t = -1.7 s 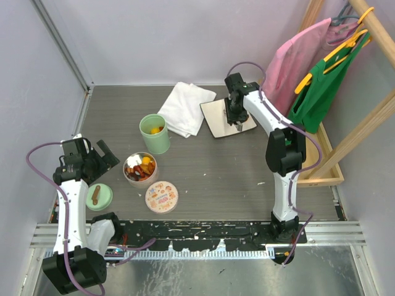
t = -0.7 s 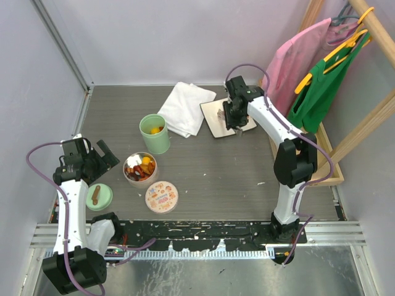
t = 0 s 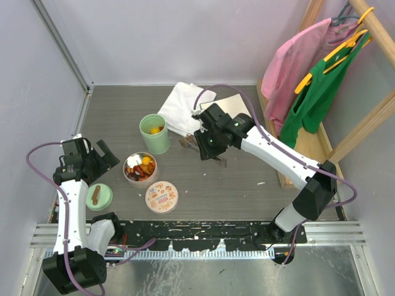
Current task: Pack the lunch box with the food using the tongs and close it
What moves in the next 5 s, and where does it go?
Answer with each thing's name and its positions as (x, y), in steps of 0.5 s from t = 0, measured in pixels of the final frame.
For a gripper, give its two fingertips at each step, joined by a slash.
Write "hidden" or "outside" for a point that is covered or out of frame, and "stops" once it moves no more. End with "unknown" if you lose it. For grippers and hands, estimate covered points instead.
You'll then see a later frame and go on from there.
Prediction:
metal tongs: (202, 151) (187, 157) (172, 163) (194, 152) (246, 126) (246, 124) (245, 122) (242, 122) (232, 126) (226, 131) (208, 149)
brown meat piece: (188, 139) (171, 152) (153, 164) (143, 173) stops
orange food piece: hidden hidden hidden (245, 117) hidden hidden hidden hidden (225, 117) (218, 120) (191, 138)
robot's right gripper: (203, 158)/(209, 155) (170, 175)/(176, 171) (162, 181)/(171, 174) (193, 149)/(203, 144) (241, 136)/(252, 134) (244, 133)/(254, 132) (241, 133)/(251, 132) (241, 131)/(248, 130) (231, 133)/(238, 132) (225, 139)/(232, 138) (206, 155)/(213, 154)

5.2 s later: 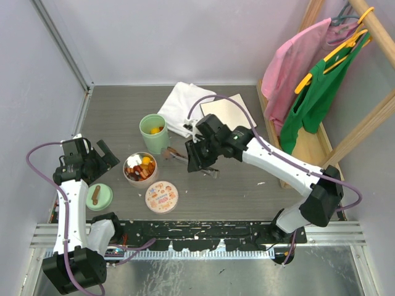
metal tongs: (190, 163) (173, 166) (158, 169) (159, 168) (171, 168) (202, 173) (229, 177) stops
orange food piece: (168, 153) (147, 158) (130, 170) (131, 173) stops
robot's left gripper: (100, 174)/(118, 161) (100, 174)/(118, 161) (100, 174)/(118, 161) (100, 174)/(118, 161) (100, 174)/(118, 161) (100, 175)/(118, 161) (100, 175)/(118, 161) (101, 175)/(119, 161) (100, 175)/(118, 161) (88, 186)/(104, 167) (86, 203)/(96, 182)
robot's right gripper: (190, 169)/(195, 166) (175, 174)/(180, 170) (160, 179)/(165, 175) (155, 179)/(163, 172) (179, 165)/(189, 159) (219, 175)/(229, 173) (226, 182)/(236, 181) (221, 181)/(235, 181) (224, 180)/(244, 178) (223, 163)/(244, 161) (222, 164)/(244, 162)

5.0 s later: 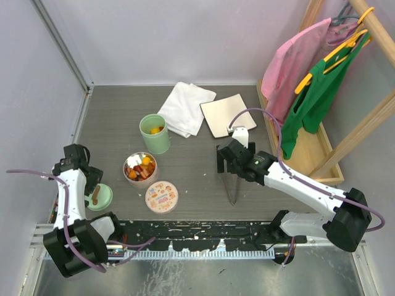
green lid with brown strap: (98, 197) (97, 194) (96, 189) (98, 186) (99, 184) (100, 184) (100, 177) (100, 157) (112, 132) (134, 120) (147, 122)
robot's left gripper: (86, 204)/(97, 183) (91, 204)/(98, 187) (95, 191)/(96, 189) (91, 185)/(92, 184) (90, 190)/(96, 176) (92, 186)/(96, 177) (96, 181)/(96, 181) (88, 158)/(89, 157) (102, 131)/(102, 130) (130, 114)/(130, 114) (142, 118)/(142, 118)
robot's right gripper: (222, 164)/(244, 162) (221, 165)/(242, 163) (220, 166)/(241, 164) (220, 166)/(241, 164) (220, 166)/(241, 163) (218, 166)/(239, 163) (218, 166)/(238, 163) (215, 161)/(236, 157) (206, 150)/(227, 146) (205, 145)/(226, 143) (202, 145)/(222, 143)

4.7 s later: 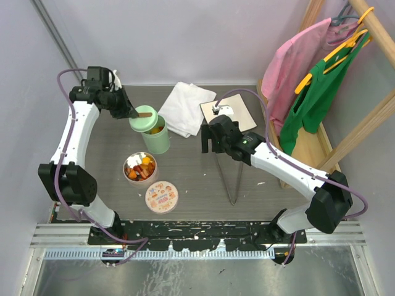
green lid with brown strap: (143, 118) (150, 124) (151, 124) (152, 124) (154, 124) (156, 124) (156, 124) (158, 124) (164, 127) (174, 136) (175, 137)
green canister: (156, 134) (156, 134) (156, 134) (156, 134) (157, 135) (158, 135) (158, 135) (160, 135) (166, 138) (176, 146) (177, 147)
robot's left gripper: (137, 115)/(137, 115) (144, 120)/(144, 120) (145, 119)/(145, 119) (147, 120)/(148, 120) (150, 121)/(152, 121) (147, 120)/(158, 117) (137, 121)/(150, 113) (143, 125)/(150, 120) (155, 128)/(160, 125) (163, 138)/(171, 135) (163, 139)/(171, 136)
robot's right gripper: (205, 145)/(225, 142) (202, 145)/(222, 143) (200, 145)/(220, 143) (197, 146)/(217, 145) (182, 133)/(199, 134) (163, 122)/(176, 126) (164, 122)/(173, 126) (165, 123)/(172, 126) (175, 128)/(181, 131) (185, 138)/(190, 141) (187, 139)/(191, 143)

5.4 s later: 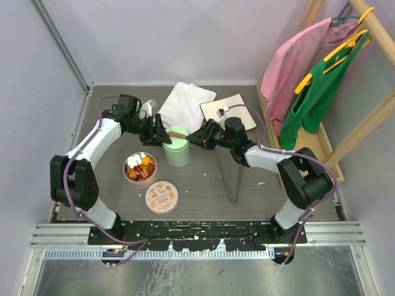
robot's left gripper: (164, 145)/(172, 142) (163, 142)/(173, 139) (160, 141)/(169, 138) (167, 143)/(172, 141) (161, 138)/(171, 134) (131, 146)/(147, 139) (123, 180)/(136, 169) (137, 202)/(147, 191) (141, 204)/(152, 194) (146, 200)/(157, 192) (148, 200)/(158, 193)
robot's right gripper: (187, 139)/(190, 142) (186, 134)/(193, 138) (184, 131)/(188, 134) (191, 135)/(195, 137) (198, 134)/(208, 137) (199, 153)/(210, 153) (175, 191)/(186, 183) (176, 195)/(189, 194) (174, 190)/(186, 191) (168, 189)/(180, 190) (171, 189)/(180, 190)

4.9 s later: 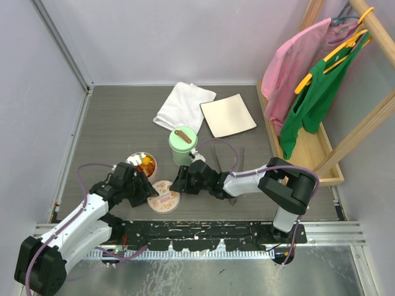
green lid with brown strap: (183, 139) (183, 139) (183, 139) (183, 139) (182, 138) (177, 133) (170, 128) (165, 124) stops
green canister: (183, 148) (183, 148) (183, 148) (183, 148) (182, 147) (178, 143) (172, 138) (167, 134) stops
round pink printed lid: (164, 197) (168, 195) (170, 192) (170, 187) (165, 179) (155, 173) (147, 168) (142, 166) (139, 167) stops
robot's left gripper: (148, 200)/(158, 193) (151, 194)/(160, 188) (154, 189)/(163, 183) (155, 180)/(164, 174) (151, 171)/(161, 166) (138, 166)/(149, 161) (130, 164)/(140, 158) (125, 163)/(135, 156) (123, 165)/(134, 157) (122, 167)/(133, 160) (122, 170)/(131, 162)
robot's right gripper: (170, 189)/(179, 190) (175, 193)/(184, 194) (178, 192)/(187, 193) (178, 191)/(187, 192) (173, 183)/(183, 184) (161, 173)/(171, 174) (153, 167)/(163, 168) (148, 163)/(158, 165) (146, 163)/(156, 165) (146, 165)/(156, 165) (143, 165)/(154, 166)

